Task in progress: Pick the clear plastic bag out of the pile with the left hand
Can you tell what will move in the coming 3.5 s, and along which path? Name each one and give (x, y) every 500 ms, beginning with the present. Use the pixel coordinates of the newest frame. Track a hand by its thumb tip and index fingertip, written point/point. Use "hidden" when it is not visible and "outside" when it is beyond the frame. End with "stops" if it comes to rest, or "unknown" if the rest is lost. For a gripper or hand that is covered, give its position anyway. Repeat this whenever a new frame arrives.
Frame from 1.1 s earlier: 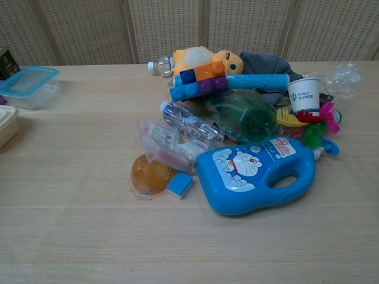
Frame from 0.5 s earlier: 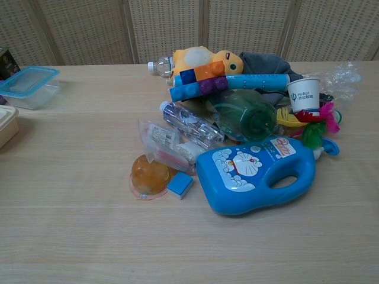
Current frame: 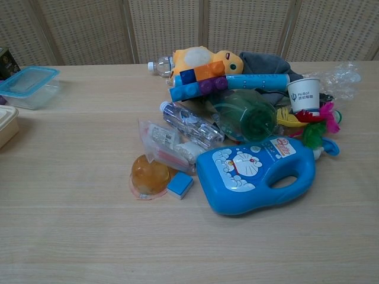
clear plastic bag with label: (166, 147) (166, 147) (166, 147) (166, 147) (167, 145) (165, 127) (147, 66) hidden
small white packet: (189, 153) (189, 153) (189, 153) (189, 153) (192, 150) (194, 145) (192, 147) (188, 154)
left robot hand: outside (39, 126)/(91, 68) (85, 151)/(136, 99) (117, 158)/(159, 111) (141, 149)/(166, 120) (153, 120)/(157, 111) (133, 59)/(134, 49) outside

